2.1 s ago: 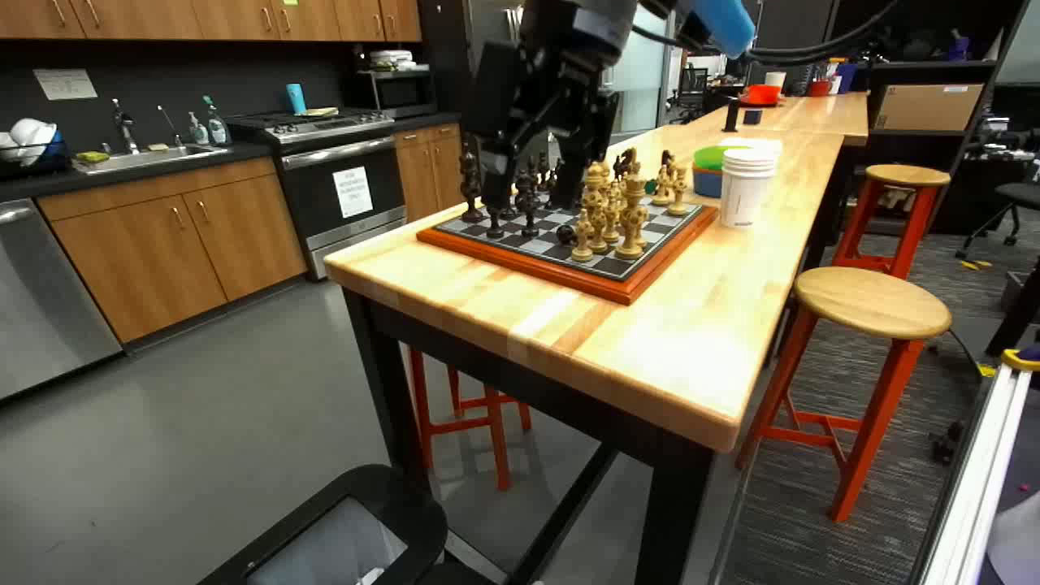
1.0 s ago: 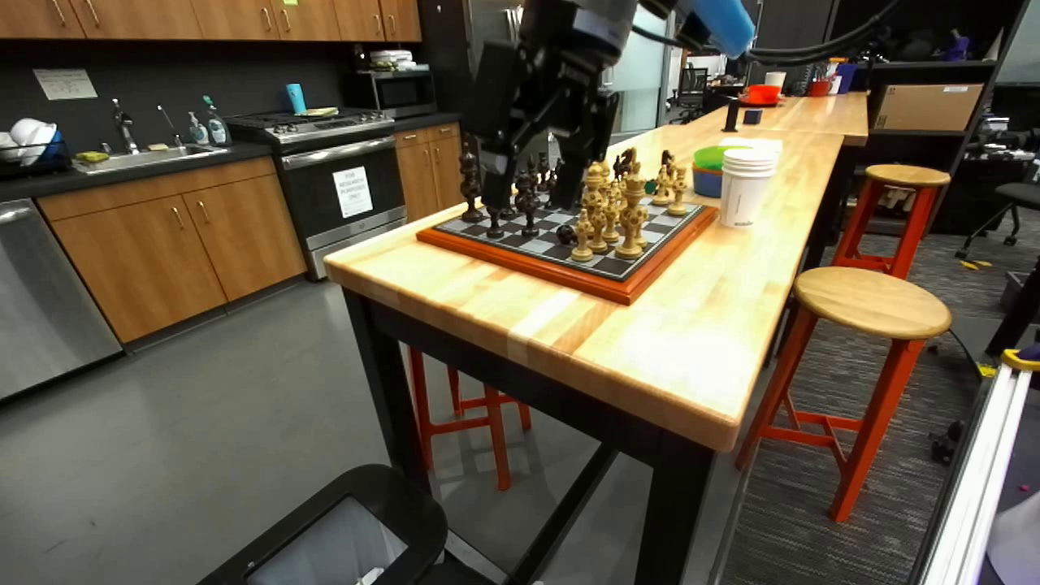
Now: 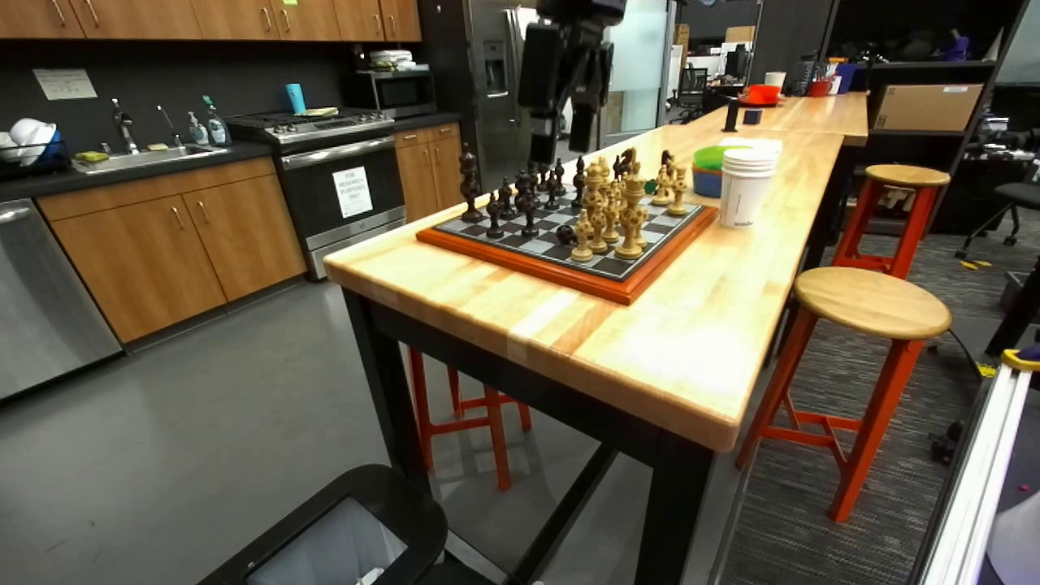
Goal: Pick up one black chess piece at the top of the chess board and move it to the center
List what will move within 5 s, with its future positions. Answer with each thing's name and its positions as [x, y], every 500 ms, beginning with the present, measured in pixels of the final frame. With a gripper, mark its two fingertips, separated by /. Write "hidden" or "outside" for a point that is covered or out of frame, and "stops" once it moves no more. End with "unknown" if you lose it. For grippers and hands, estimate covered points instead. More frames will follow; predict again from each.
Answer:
gripper: [575, 155]/[542, 166] [555, 127]/[523, 140] [555, 116]/[524, 129] [538, 128]/[514, 142] [525, 145]/[503, 159] [533, 147]/[510, 159] [550, 155]/[527, 165] [544, 158]/[518, 166] [544, 159]/[520, 165] [534, 166]/[524, 169] [533, 167]/[528, 169]

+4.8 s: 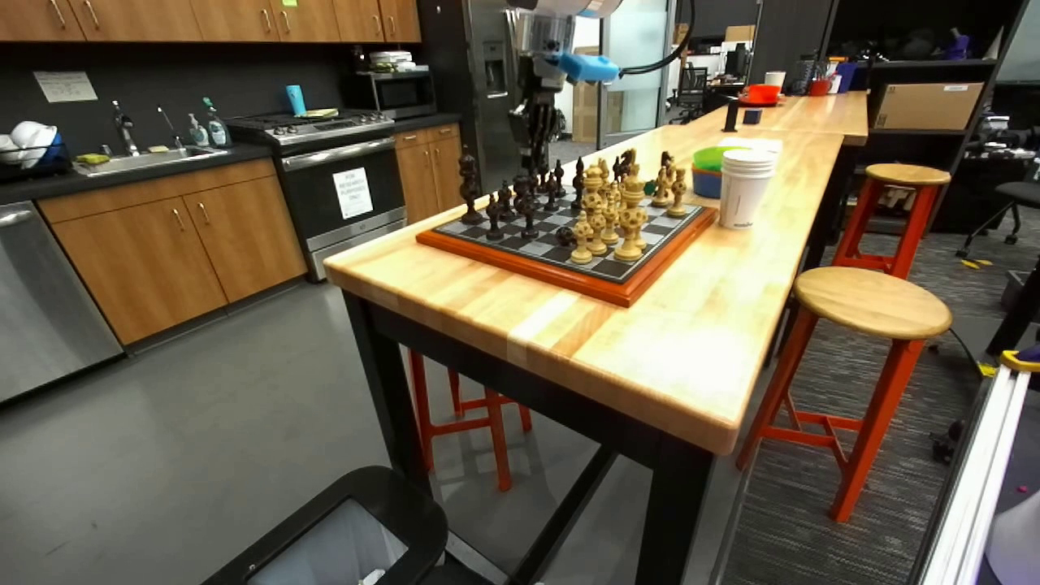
black chess piece: [531, 179] [532, 168] [534, 144] [544, 137] [549, 153] [546, 170] [540, 184] [537, 193] stops
gripper: [533, 167]/[528, 169] [529, 160]/[524, 161] [530, 123]/[525, 124] [548, 117]/[542, 118] [551, 135]/[546, 135] [548, 145]/[542, 146] [541, 164]/[536, 165] [534, 171]/[529, 172] [535, 173]/[531, 175] [535, 174]/[531, 176] [540, 167]/[528, 173]

